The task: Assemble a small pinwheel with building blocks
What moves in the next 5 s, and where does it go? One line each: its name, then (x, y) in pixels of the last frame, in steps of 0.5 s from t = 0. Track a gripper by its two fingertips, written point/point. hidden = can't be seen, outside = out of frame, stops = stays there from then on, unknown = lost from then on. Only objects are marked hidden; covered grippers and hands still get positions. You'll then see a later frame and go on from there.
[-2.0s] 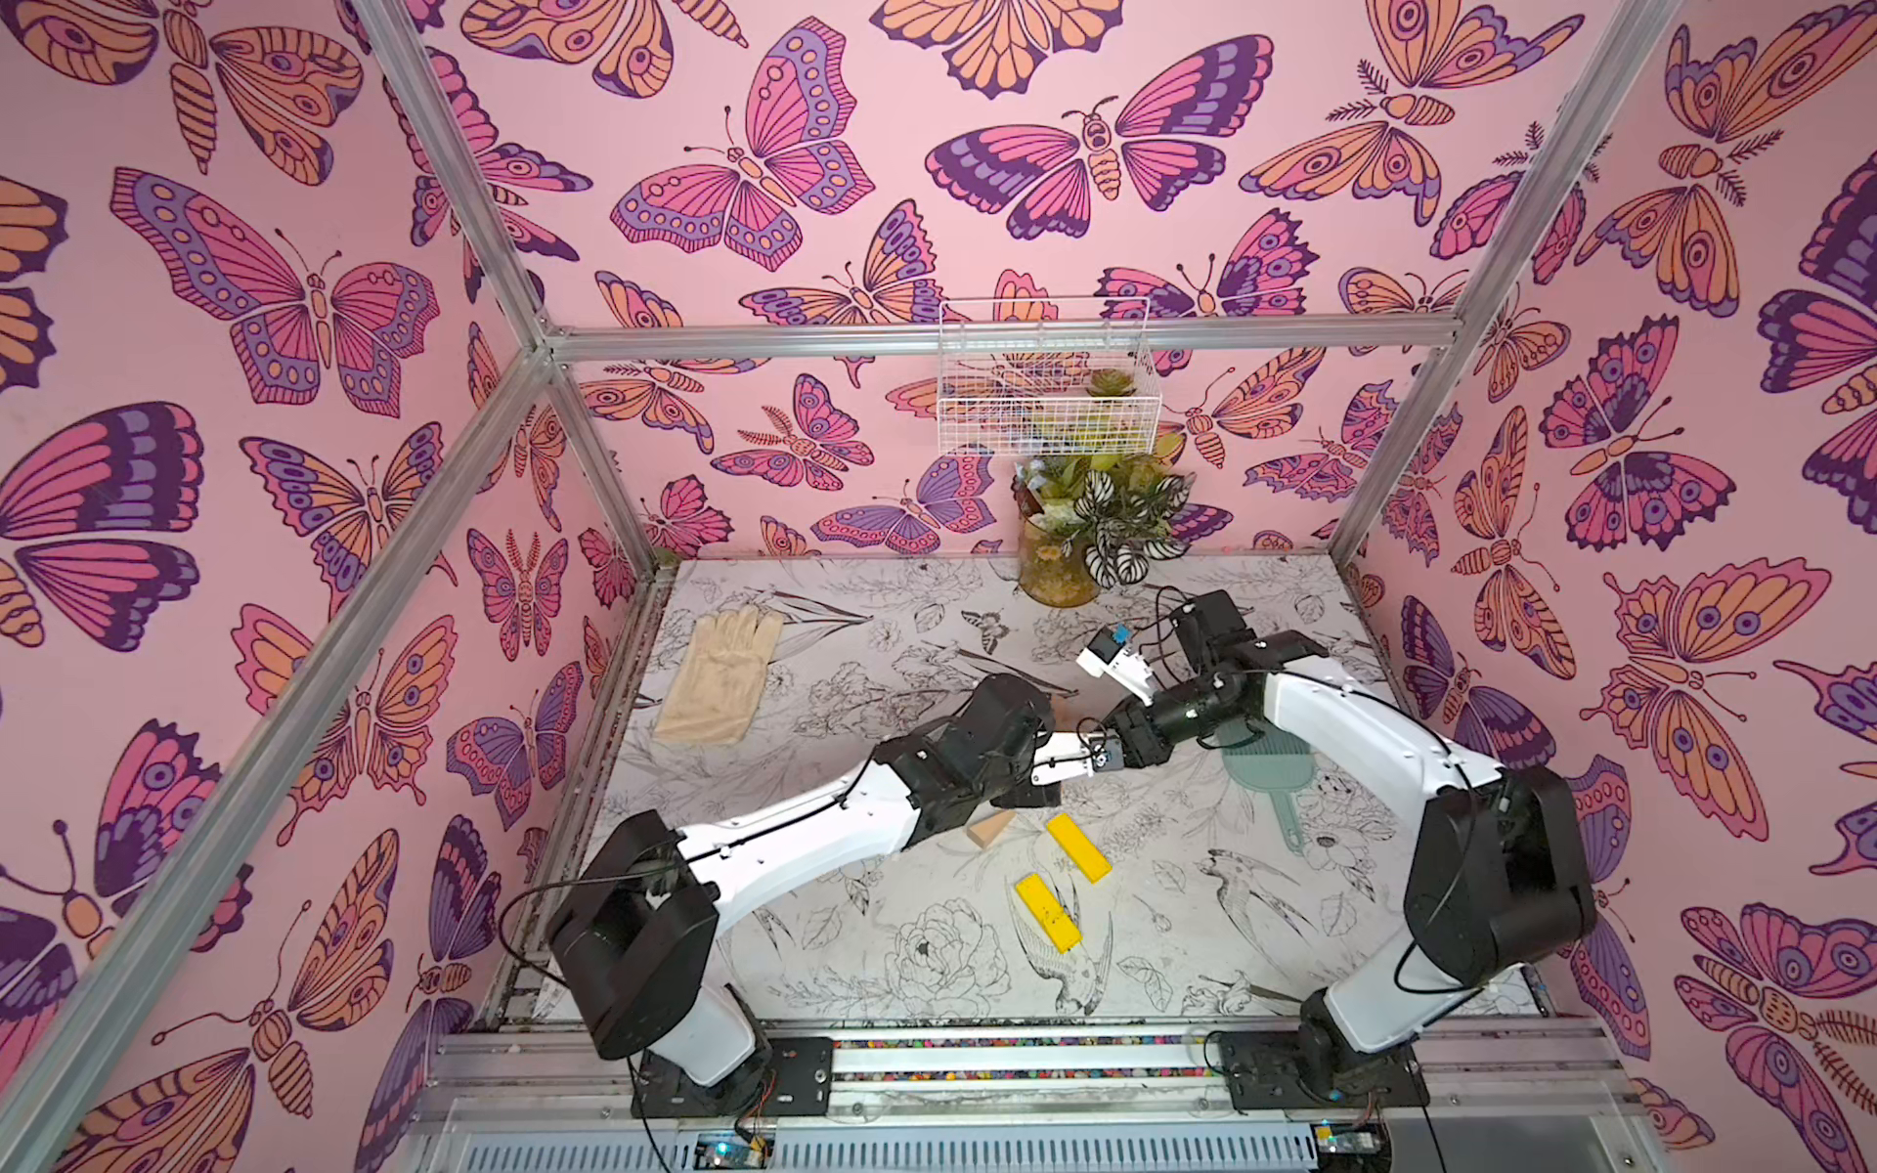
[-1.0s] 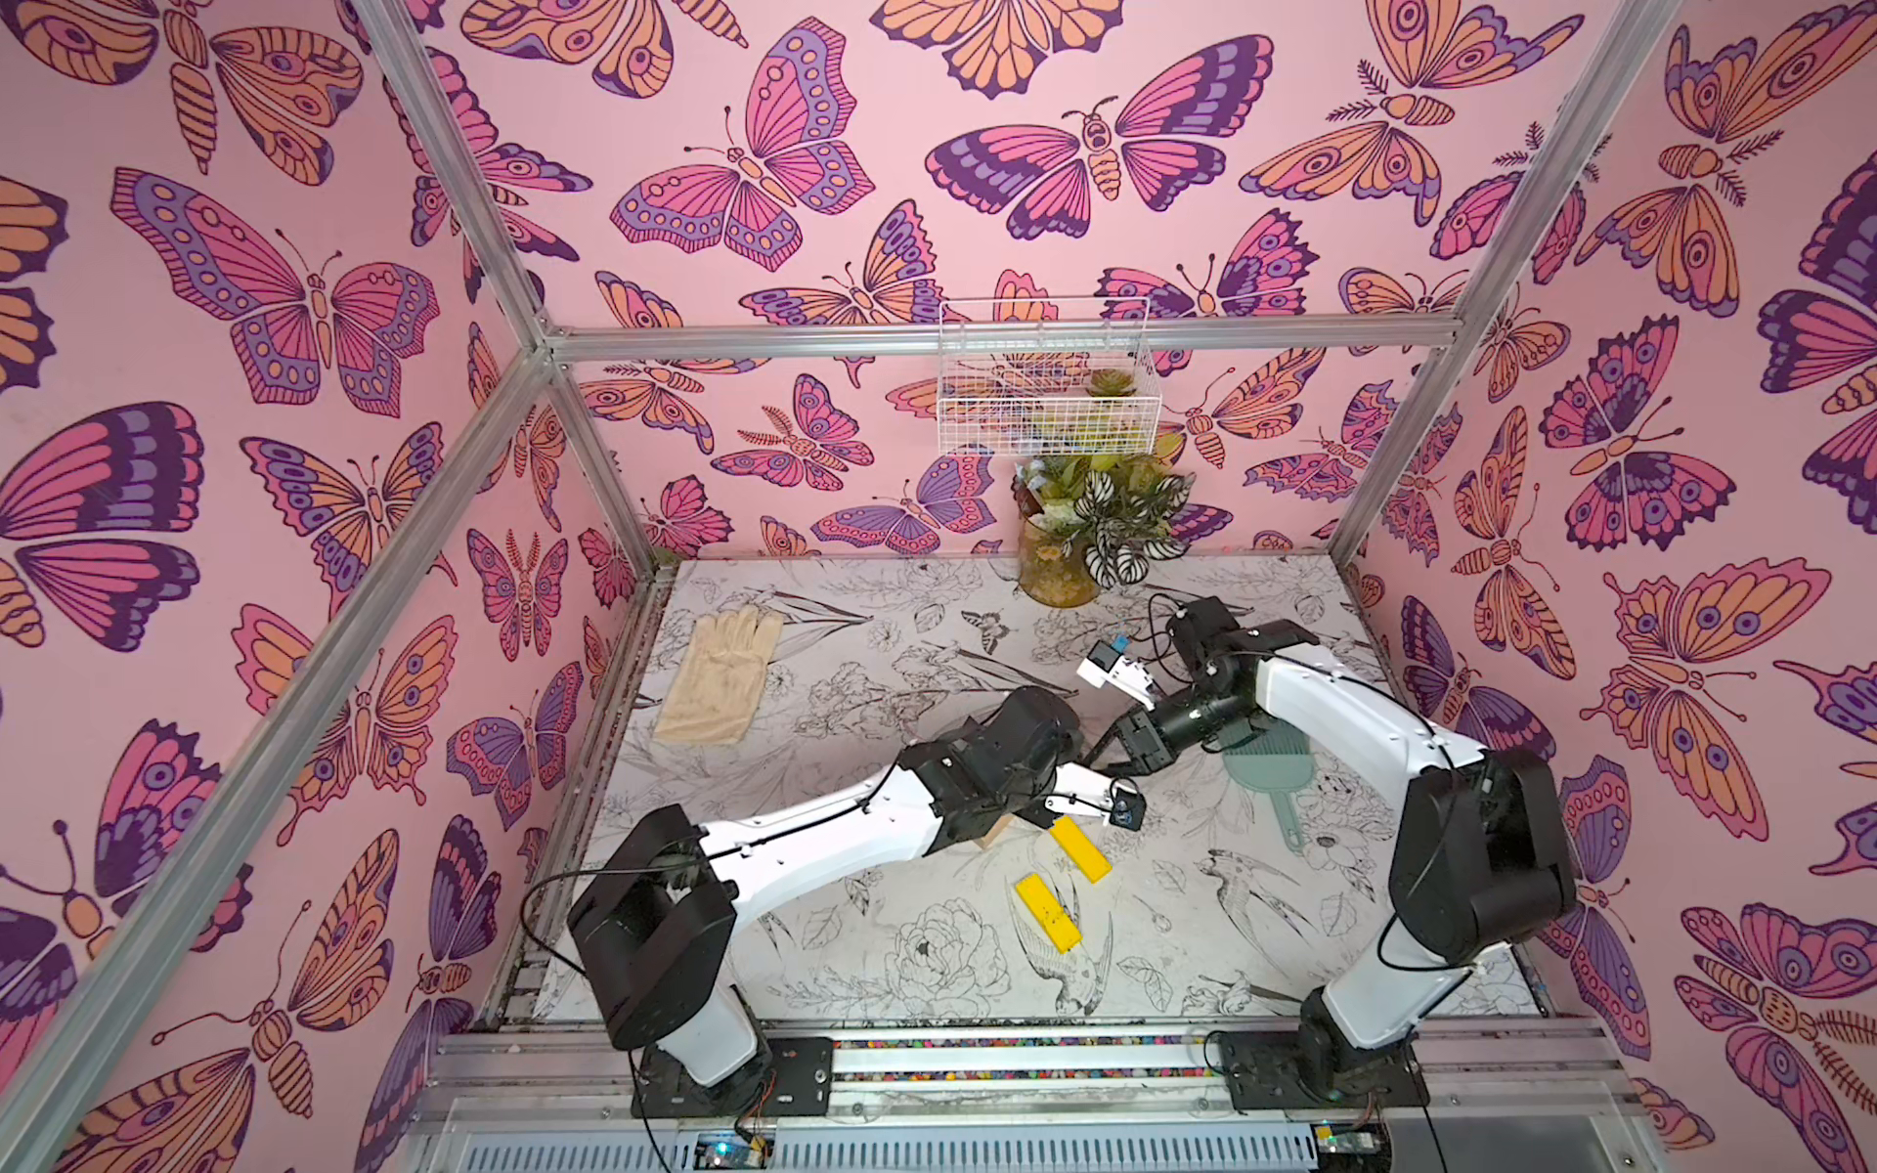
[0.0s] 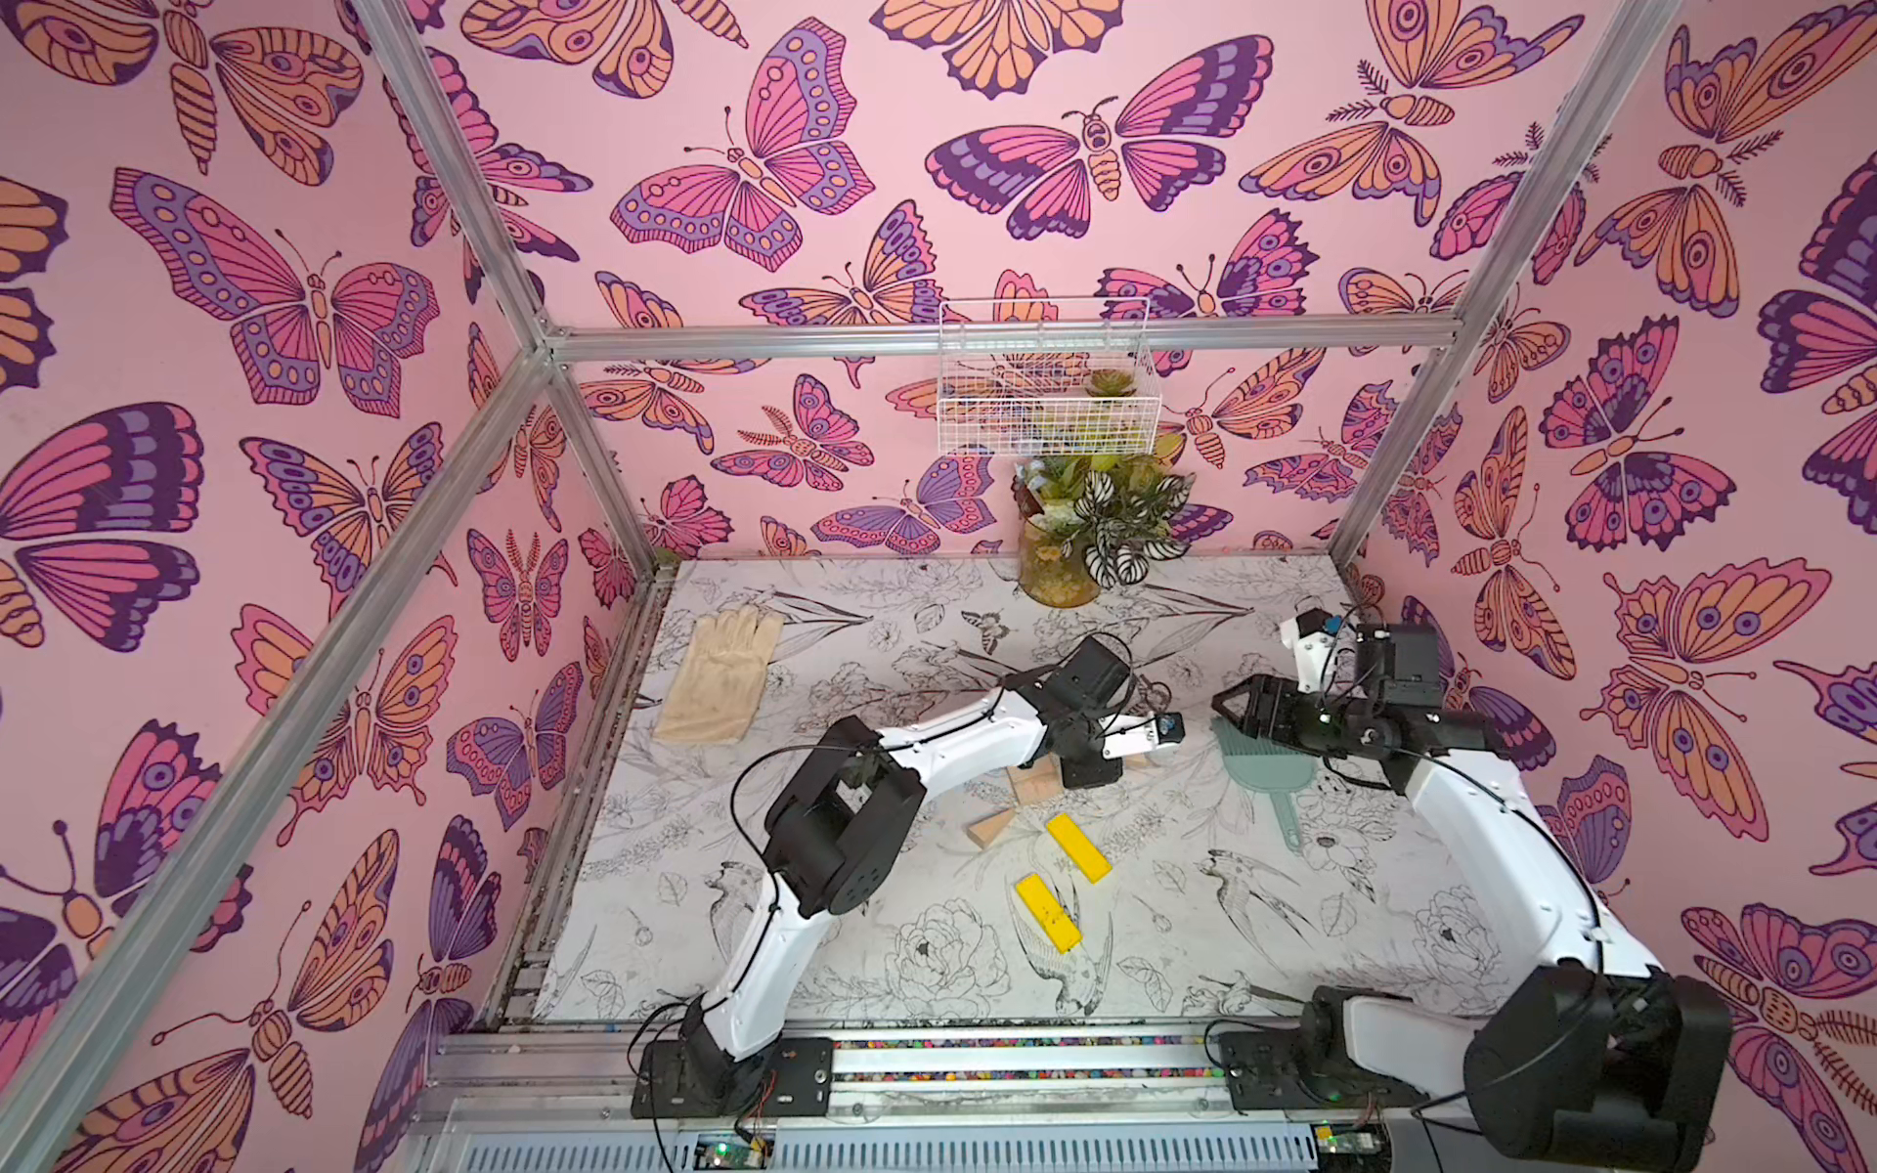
robot's left gripper: (1118, 759)/(1119, 769) (1106, 786)/(1108, 795) (1104, 780)/(1107, 802) (1100, 745)/(1111, 788) (959, 723)/(998, 761) (924, 757)/(973, 785) stops
robot's right gripper: (1215, 700)/(1252, 712) (1217, 704)/(1254, 717) (1215, 706)/(1253, 719) (1217, 719)/(1259, 730) (1127, 758)/(1166, 748) (1109, 791)/(1139, 772) (1110, 801)/(1129, 787) stops

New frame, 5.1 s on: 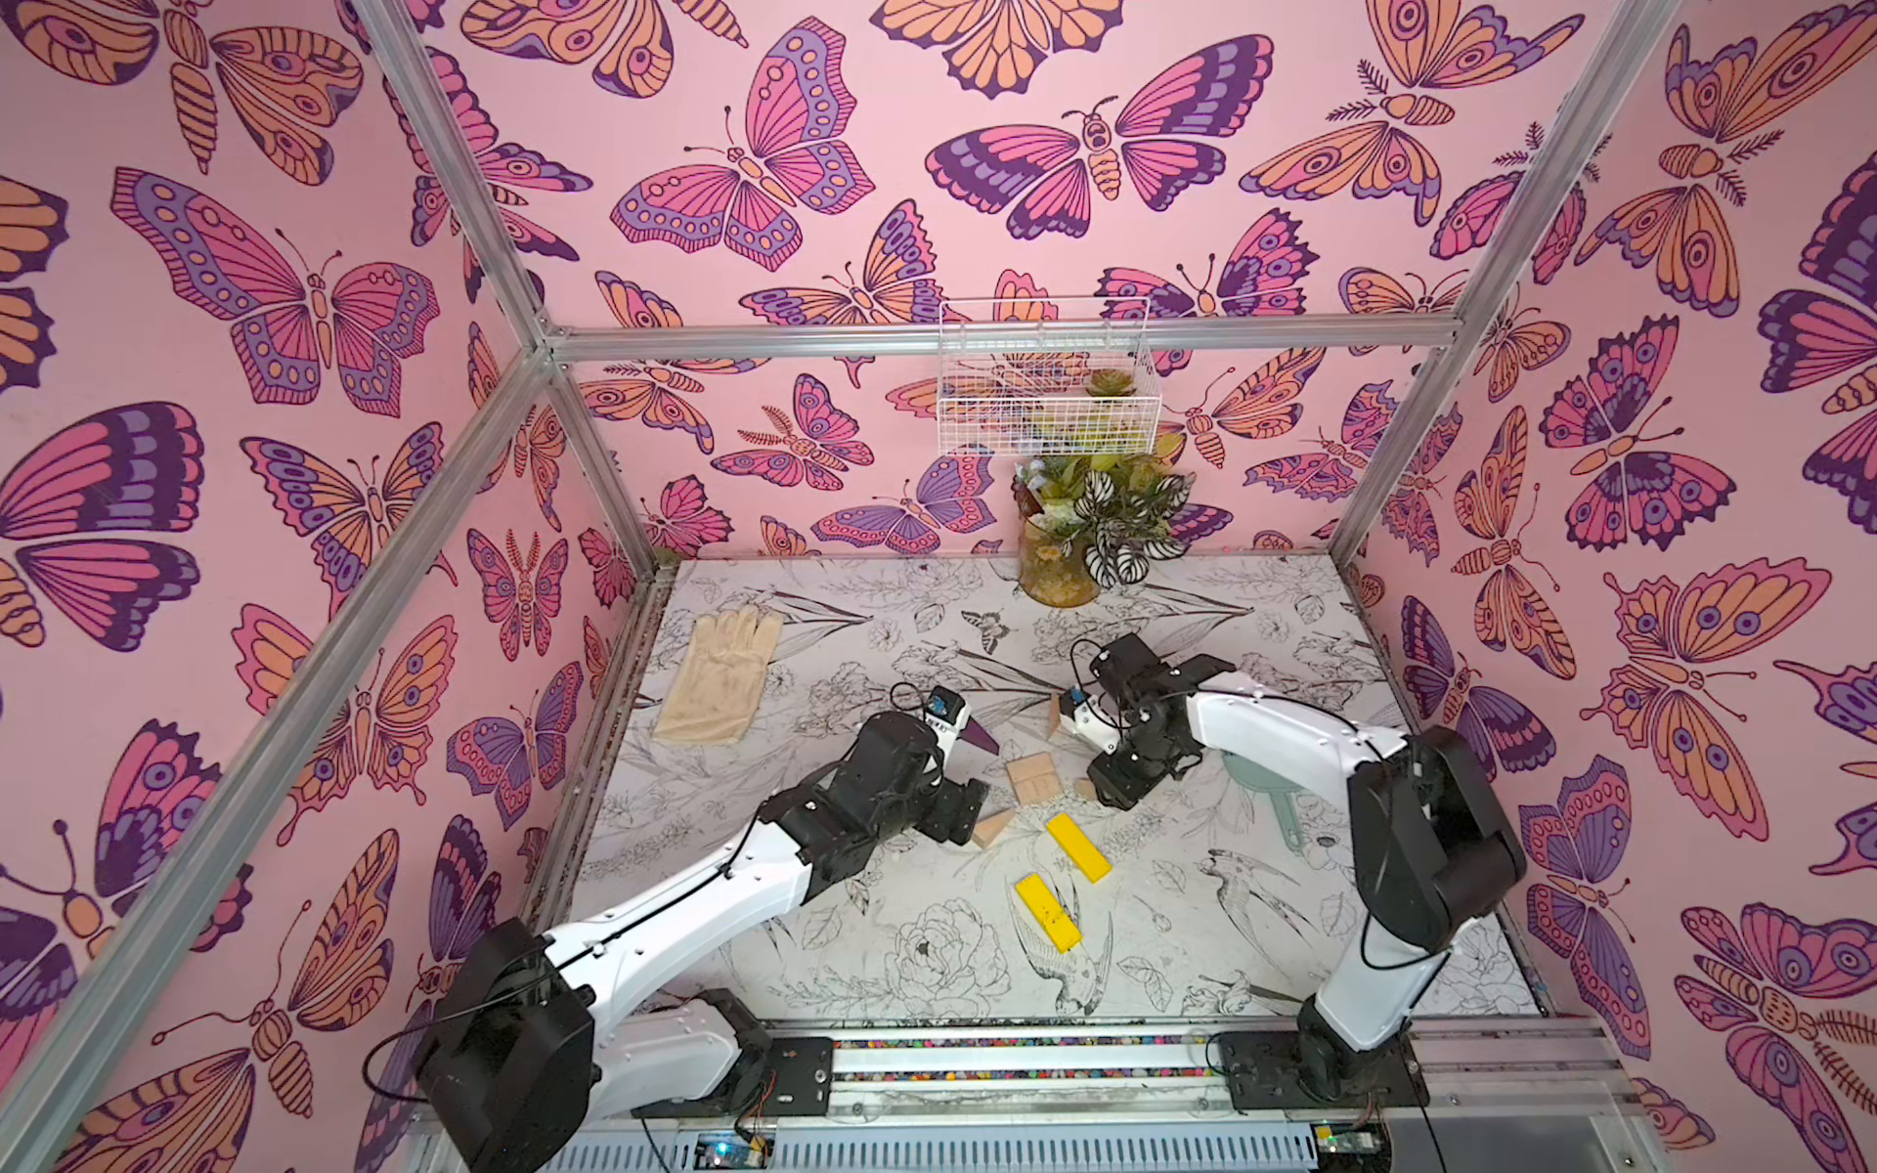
robot's right gripper: (1101, 802)/(1124, 781) (1060, 850)/(1088, 828) (1059, 852)/(1085, 840) (1050, 841)/(1072, 834) (1044, 835)/(1066, 830) stops

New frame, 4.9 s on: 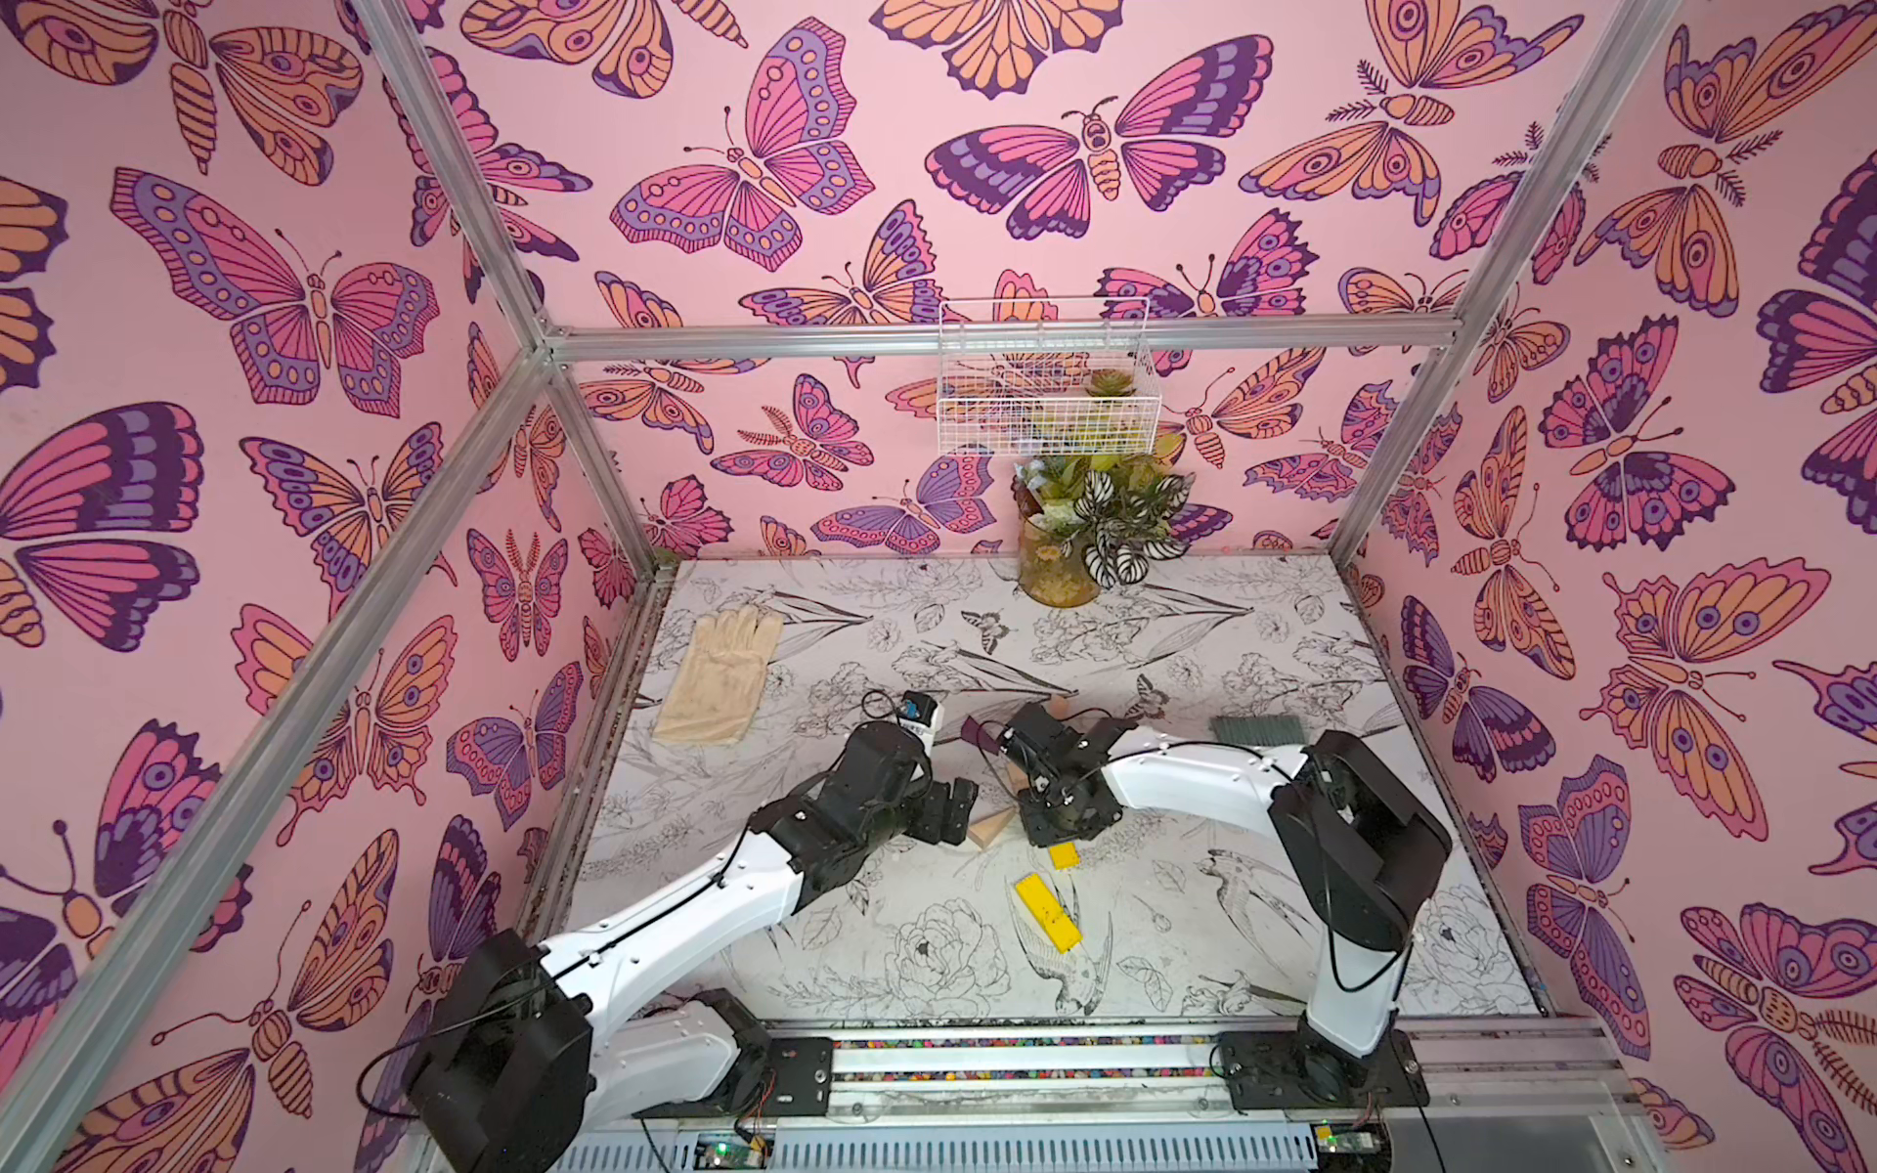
robot's right gripper: (1039, 831)/(1063, 825) (1032, 821)/(1067, 810) (1028, 915)/(1060, 893) (1039, 924)/(1054, 913) (1060, 921)/(1081, 913) stops

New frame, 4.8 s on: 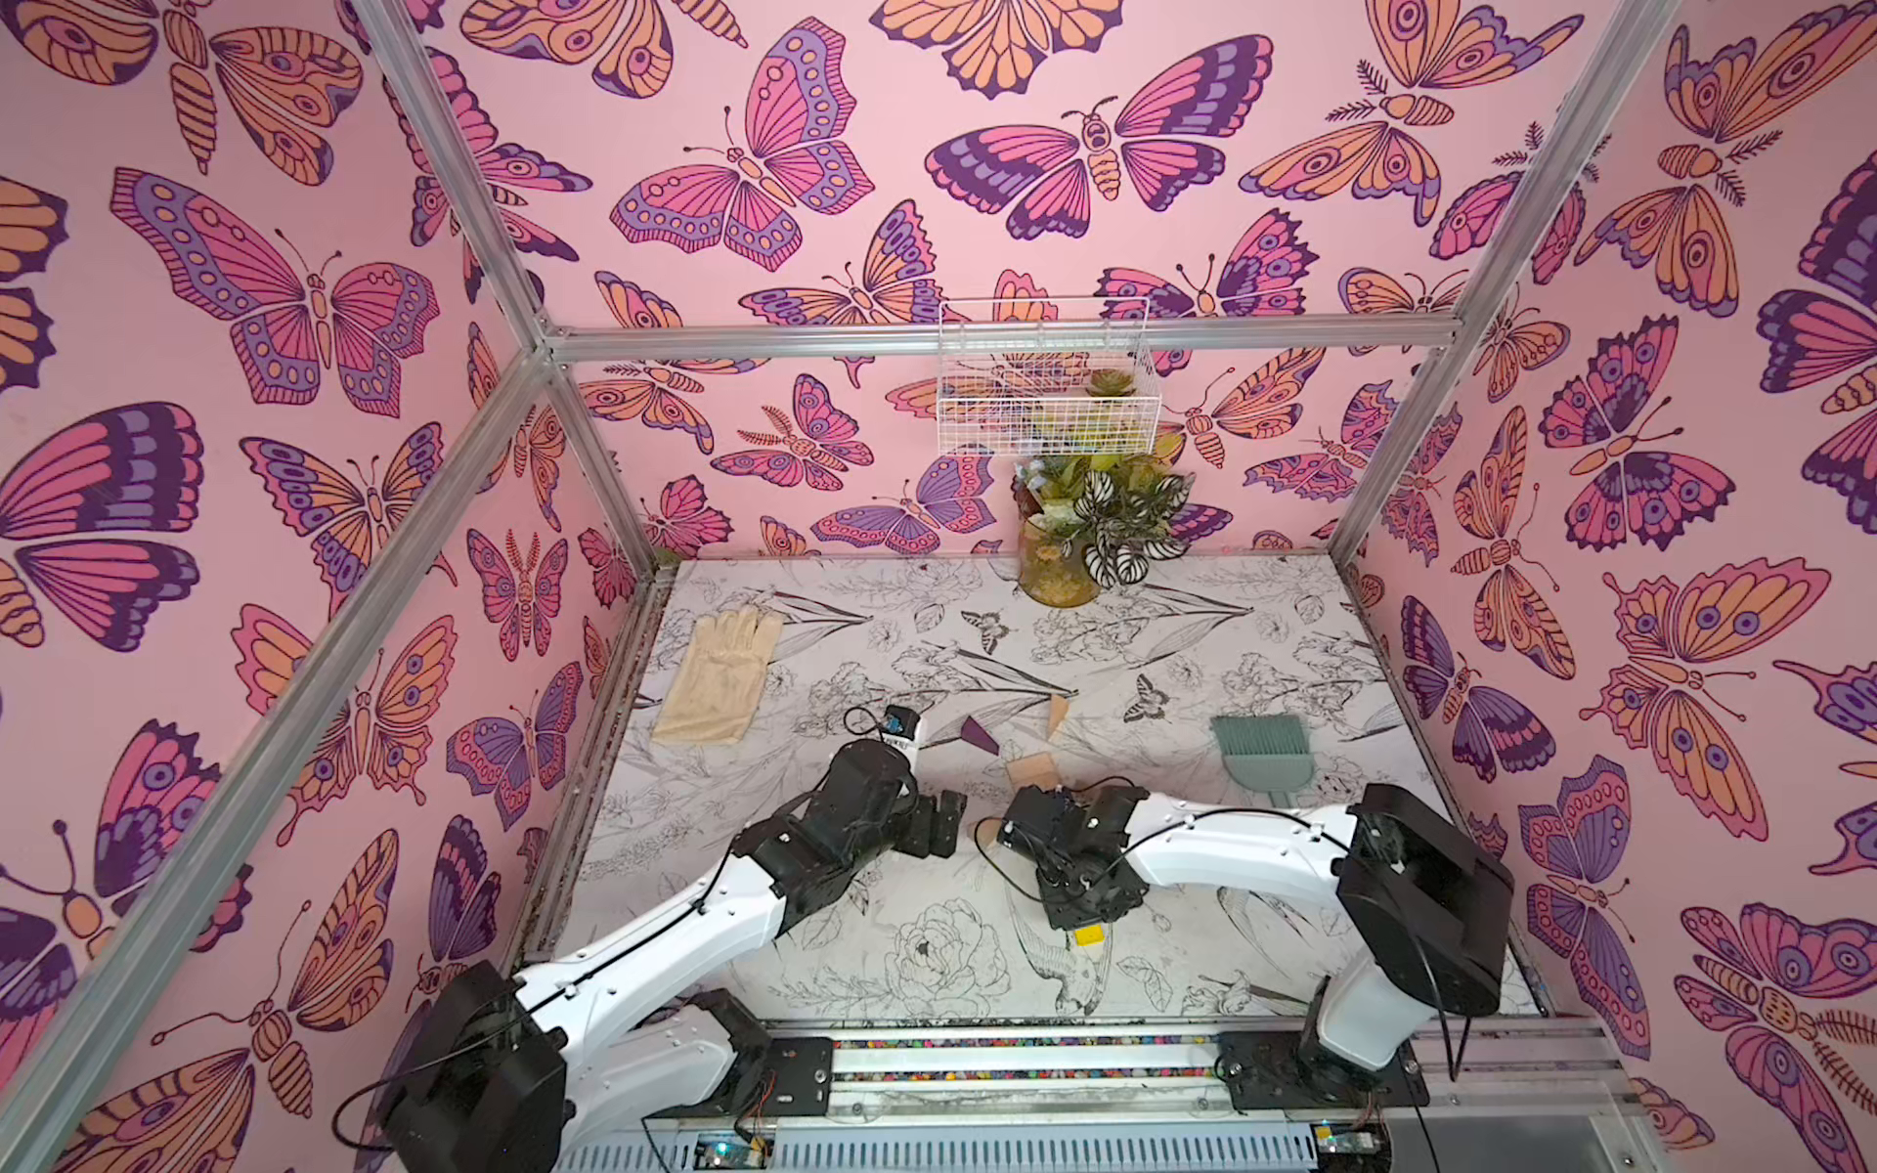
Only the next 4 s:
robot's left gripper: (894, 782)/(963, 800) (894, 782)/(963, 799) (895, 781)/(964, 799) (895, 781)/(964, 799) (895, 781)/(964, 799) (892, 777)/(962, 795) (834, 743)/(909, 751) (735, 733)/(811, 726) (723, 739)/(794, 729)
robot's right gripper: (1069, 911)/(1091, 905) (1069, 911)/(1091, 905) (1068, 910)/(1096, 902) (1063, 908)/(1093, 899) (1063, 908)/(1093, 898) (1054, 840)/(1093, 832) (1159, 739)/(1200, 743) (1211, 743)/(1283, 749) (1234, 725)/(1306, 734)

